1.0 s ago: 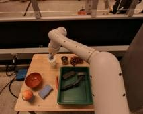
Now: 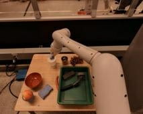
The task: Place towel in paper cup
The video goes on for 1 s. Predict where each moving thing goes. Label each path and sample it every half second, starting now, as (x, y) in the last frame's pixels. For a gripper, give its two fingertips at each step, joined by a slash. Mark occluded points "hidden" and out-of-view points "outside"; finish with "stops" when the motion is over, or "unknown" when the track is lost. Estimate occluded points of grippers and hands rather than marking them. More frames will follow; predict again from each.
robot's right gripper: (50, 56)/(50, 56) (50, 57)/(49, 56) (49, 58)/(47, 57)

